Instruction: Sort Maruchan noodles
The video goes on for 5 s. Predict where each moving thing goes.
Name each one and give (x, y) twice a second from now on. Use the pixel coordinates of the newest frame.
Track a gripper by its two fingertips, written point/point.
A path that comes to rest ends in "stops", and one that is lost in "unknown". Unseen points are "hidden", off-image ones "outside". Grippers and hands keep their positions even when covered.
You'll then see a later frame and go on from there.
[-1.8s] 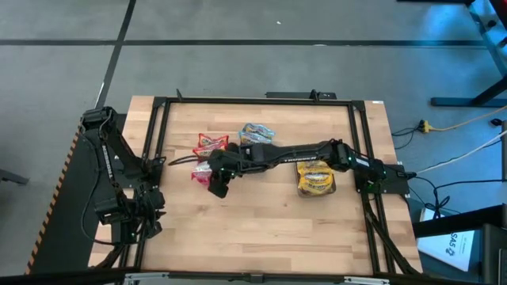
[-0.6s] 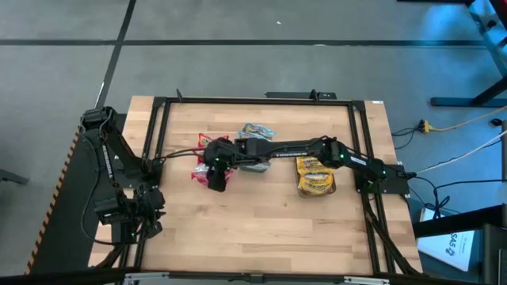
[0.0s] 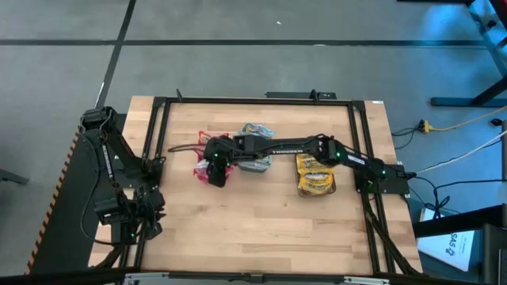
red noodle packet: (213, 143) (215, 142) (215, 141) (217, 139) (217, 139) (217, 139) (217, 139) (216, 139) (212, 146) (204, 169) (204, 172)
red noodle packet: (212, 153) (212, 152) (213, 151) (214, 149) (214, 148) (214, 148) (214, 148) (213, 147) (208, 157) (202, 180) (202, 183)
pink noodle packet: (212, 167) (213, 166) (213, 166) (215, 163) (214, 163) (214, 163) (214, 162) (214, 162) (212, 169) (207, 192) (206, 195)
pink noodle packet: (214, 172) (215, 171) (215, 170) (215, 168) (215, 168) (215, 168) (215, 166) (215, 165) (212, 173) (208, 198) (208, 201)
robot's right gripper: (209, 169)/(211, 161) (211, 167)/(212, 163) (209, 164)/(213, 157) (208, 164)/(212, 157) (205, 181)/(208, 175) (211, 181)/(214, 173) (217, 181)/(219, 172) (218, 180)/(221, 172) (218, 190)/(220, 184) (214, 212)/(215, 206) (208, 229)/(209, 223)

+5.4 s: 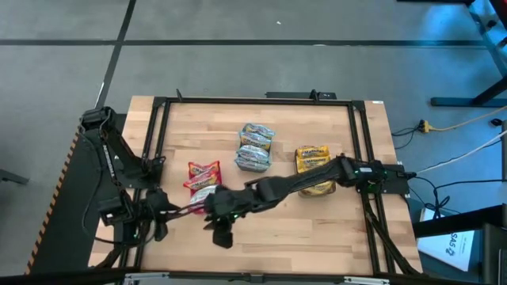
robot's left gripper: (180, 209)/(181, 214) (188, 203)/(189, 208) (191, 203)/(192, 208) stops
robot's right gripper: (203, 228)/(204, 221) (222, 209)/(223, 202) (221, 209)/(223, 202) (223, 212)/(224, 206) (221, 208)/(222, 202) (221, 206)/(222, 200) (218, 209)/(219, 203) (218, 209)/(219, 206) (216, 208)/(216, 208) (215, 208)/(216, 206) (214, 208)/(216, 201)

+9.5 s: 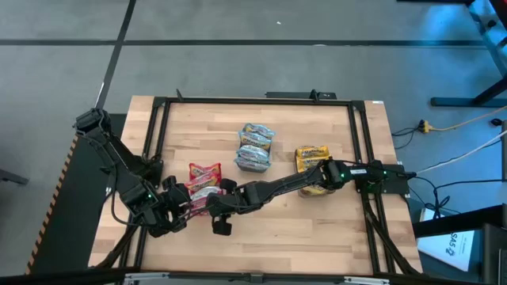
robot's right gripper: (214, 210)/(214, 209) (213, 210)/(213, 210) (210, 210)/(210, 210) (210, 213)/(210, 213) (209, 212)/(209, 212) (208, 212)/(208, 212) (208, 213)/(208, 212) (208, 215)/(209, 211) (206, 210)/(207, 206) (207, 199)/(208, 195) (210, 199)/(212, 194)

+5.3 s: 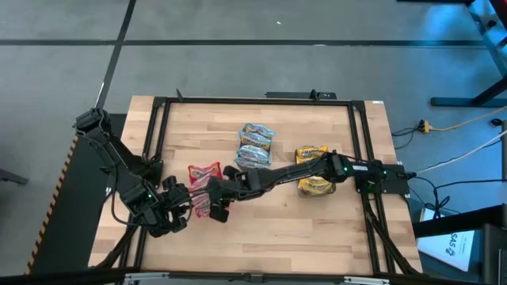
robot's left gripper: (192, 202)/(193, 207) (192, 202)/(193, 207) (189, 200)/(190, 205) (185, 194)/(186, 199) (187, 173)/(188, 178) (186, 159)/(187, 164) (192, 173)/(191, 178) (196, 175)/(194, 180) (199, 173)/(197, 178) (202, 155)/(201, 160) (201, 148)/(201, 152)
robot's right gripper: (213, 197)/(215, 193) (210, 193)/(211, 189) (224, 191)/(226, 186) (237, 186)/(239, 182) (262, 169)/(264, 164) (271, 166)/(273, 161) (271, 174)/(272, 169) (263, 177)/(265, 173) (250, 183)/(252, 178) (236, 188)/(237, 183) (236, 184)/(236, 180)

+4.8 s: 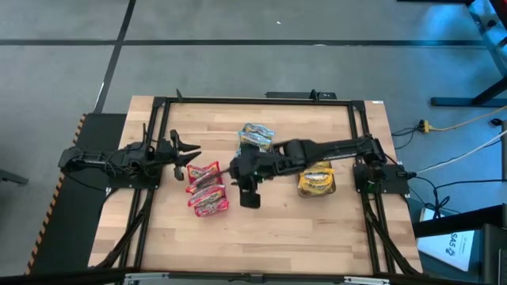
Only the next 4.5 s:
robot's right gripper: (232, 185)/(232, 180) (245, 191)/(245, 187) (278, 187)/(277, 183) (302, 186)/(300, 182) (311, 181)/(310, 177) (319, 172)/(318, 168) (318, 167)/(318, 163) stops

